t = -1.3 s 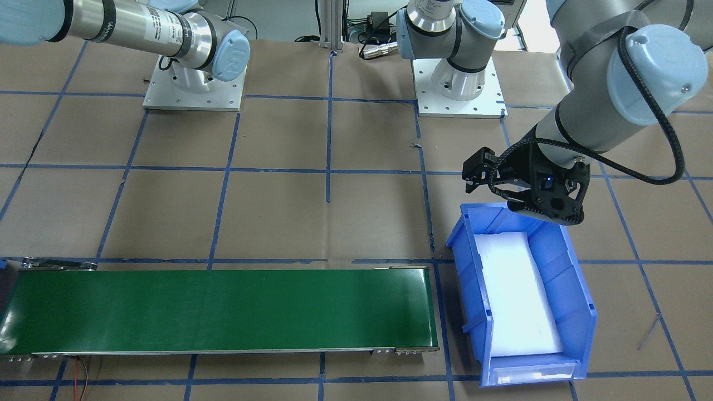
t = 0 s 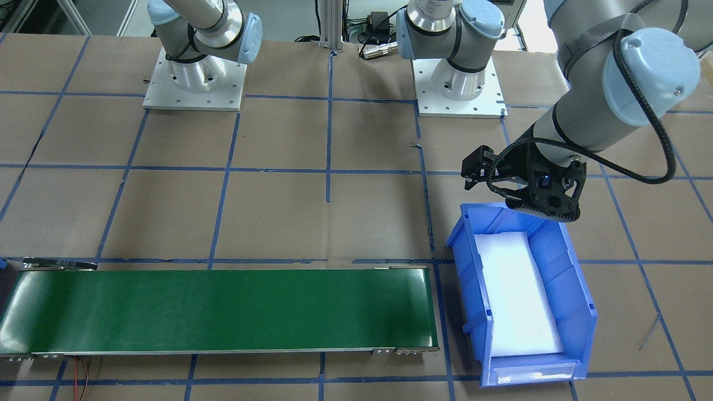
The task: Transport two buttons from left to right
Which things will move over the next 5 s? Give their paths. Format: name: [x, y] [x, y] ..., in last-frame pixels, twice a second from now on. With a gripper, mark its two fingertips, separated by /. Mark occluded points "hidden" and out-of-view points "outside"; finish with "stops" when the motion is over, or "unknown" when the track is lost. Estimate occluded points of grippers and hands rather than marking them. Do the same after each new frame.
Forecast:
robot's left gripper: [516, 198]/[468, 186] [516, 199]/[468, 187] [516, 198]/[468, 186] [523, 192]/[473, 182] [525, 182]/[475, 177] [524, 180]/[475, 177] [533, 176]/[482, 175] [535, 164]/[484, 164] [535, 156]/[483, 156] [530, 158]/[477, 158] [533, 162]/[480, 162]
robot's right gripper: outside [111, 257]/[38, 285] [174, 201]/[111, 217] [180, 181]/[121, 182] [183, 184]/[125, 185] [193, 175]/[133, 176] [199, 171]/[139, 173] [197, 171]/[136, 173] [195, 172]/[134, 173] [193, 174]/[133, 175] [186, 175]/[126, 176]

